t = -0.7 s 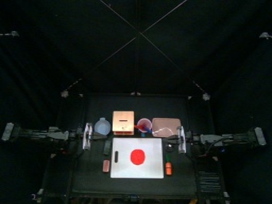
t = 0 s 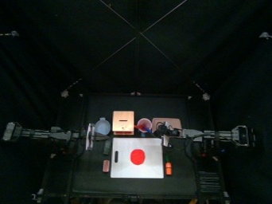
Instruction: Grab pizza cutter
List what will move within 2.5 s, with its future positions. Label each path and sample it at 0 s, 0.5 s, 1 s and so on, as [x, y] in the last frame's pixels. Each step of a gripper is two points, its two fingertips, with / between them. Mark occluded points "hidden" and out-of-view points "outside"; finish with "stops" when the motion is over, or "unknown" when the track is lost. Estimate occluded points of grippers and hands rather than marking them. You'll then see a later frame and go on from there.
robot's right gripper: [152, 135]/[152, 133] [153, 137]/[154, 127] [152, 135]/[153, 125] [152, 136]/[154, 126] [147, 138]/[150, 128] [146, 134]/[150, 125]

